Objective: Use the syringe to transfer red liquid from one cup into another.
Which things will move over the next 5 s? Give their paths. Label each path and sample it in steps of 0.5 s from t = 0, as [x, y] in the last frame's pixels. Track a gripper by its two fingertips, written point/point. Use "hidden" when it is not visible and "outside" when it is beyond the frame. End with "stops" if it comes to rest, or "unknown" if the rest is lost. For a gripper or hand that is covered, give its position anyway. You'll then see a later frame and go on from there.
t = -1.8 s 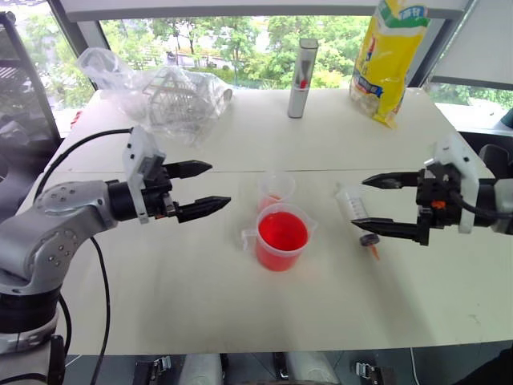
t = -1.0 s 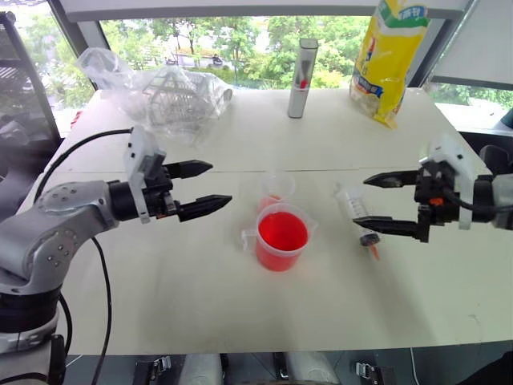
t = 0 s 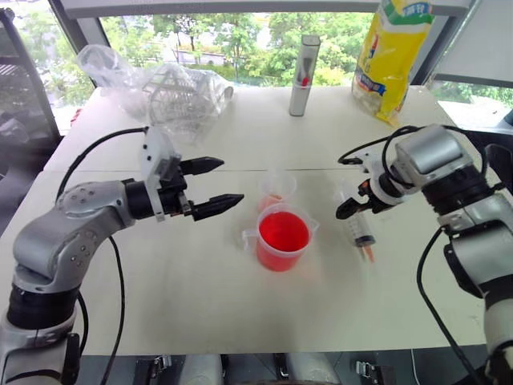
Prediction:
clear syringe with orange tip: [356, 217] [356, 215] [347, 142] [322, 146] [290, 180] [279, 192] [279, 198] [280, 197] [284, 190] [286, 187] [277, 204]
left gripper: [244, 196]/[224, 162] [240, 196]/[220, 162] [239, 181]/[218, 147] [251, 159]/[233, 120] [266, 161]/[256, 117] [281, 175]/[275, 132] [297, 182]/[292, 146] [301, 169]/[299, 160] [305, 156]/[304, 150] [306, 150]/[305, 144] [294, 129]/[286, 105]
right gripper: [337, 216]/[358, 192] [340, 217]/[351, 200] [330, 146]/[341, 136] [303, 161]/[319, 145] [273, 199]/[290, 176] [263, 208]/[279, 186] [263, 214]/[278, 192] [265, 213]/[280, 192] [269, 209]/[284, 188] [271, 210]/[286, 189] [266, 229]/[278, 206]

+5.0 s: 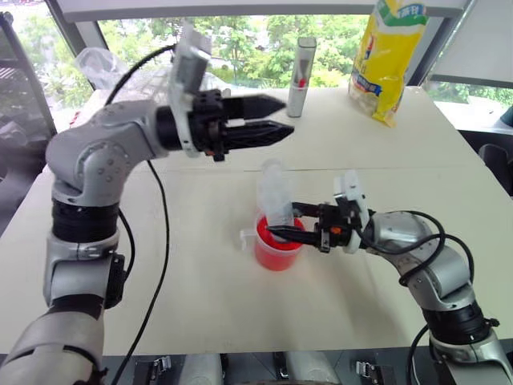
clear syringe with orange tip: [277, 204] [289, 166] [286, 131] [277, 128] [274, 134] [273, 138] [272, 144] [273, 145] [276, 135] [279, 125] [315, 153]
left gripper: [294, 129]/[286, 105] [250, 110]/[232, 83] [235, 104]/[212, 77] [268, 89]/[243, 61] [289, 83]/[276, 69] [287, 90]/[283, 86] [285, 97]/[282, 93] [281, 107]/[276, 102] [259, 123]/[247, 110] [237, 139]/[217, 119] [236, 159]/[213, 135]
right gripper: [266, 229]/[278, 206] [271, 198]/[287, 176] [268, 157]/[284, 140] [261, 149]/[275, 134] [259, 156]/[271, 141] [258, 159]/[271, 143] [258, 161]/[270, 145] [259, 159]/[272, 143] [262, 150]/[275, 135] [264, 142]/[278, 126] [300, 162]/[313, 149]

